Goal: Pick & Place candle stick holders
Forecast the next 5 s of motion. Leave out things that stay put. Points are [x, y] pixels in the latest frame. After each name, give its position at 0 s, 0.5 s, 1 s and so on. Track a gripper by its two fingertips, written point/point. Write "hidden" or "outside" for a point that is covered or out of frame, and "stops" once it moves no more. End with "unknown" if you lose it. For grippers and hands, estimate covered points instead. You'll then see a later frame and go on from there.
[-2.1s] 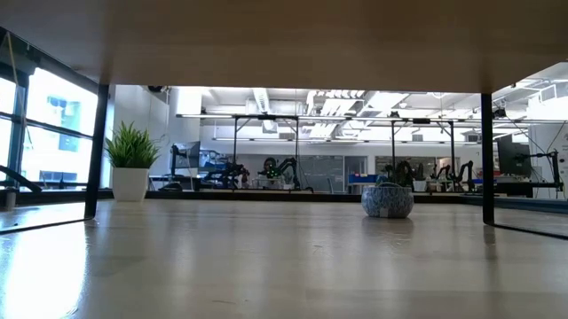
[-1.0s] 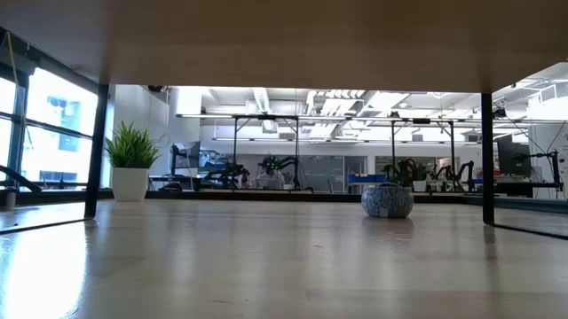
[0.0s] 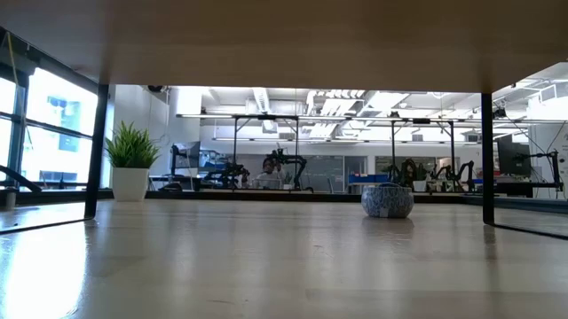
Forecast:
black robot gripper: outside outside outside outside outside outside outside outside outside [371, 90]/[387, 99] [379, 116]/[390, 121]

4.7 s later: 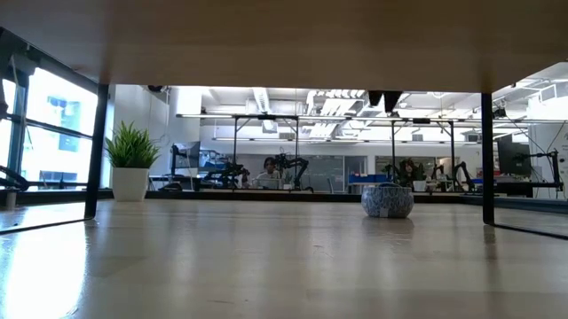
black robot gripper: [375, 105]/[389, 113] [383, 123]/[391, 127] [390, 141]/[394, 142] [400, 158]/[403, 159] [394, 163]/[398, 163] [393, 172]/[396, 173] [379, 166]/[390, 173] [357, 145]/[385, 164] [357, 102]/[397, 128] [373, 84]/[415, 113] [374, 83]/[417, 112]

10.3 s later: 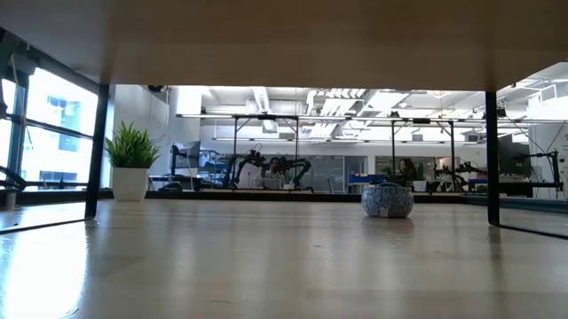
black robot gripper: outside outside outside outside [339, 124]/[399, 120] [354, 146]/[414, 140] [350, 157]/[415, 160] [357, 164]/[422, 167] [364, 171]/[429, 174] [361, 186]/[424, 187] [359, 194]/[422, 194]

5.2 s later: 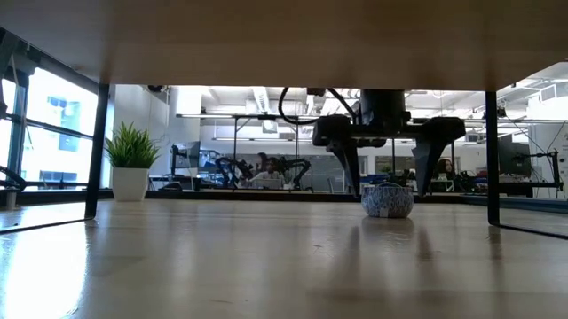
blue patterned round candle holder: [387, 202] [387, 202] [382, 202] [368, 202] [353, 202] [338, 201] [330, 201] [335, 201] [337, 202] [340, 202] [349, 174]
black robot gripper: [358, 197]/[421, 197] [358, 197]/[421, 197] [350, 195]/[414, 197] [328, 190]/[394, 196] [313, 185]/[378, 194] [298, 180]/[362, 192] [291, 182]/[355, 197] [297, 195]/[361, 211] [305, 202]/[361, 216] [312, 203]/[362, 216] [322, 176]/[370, 183]

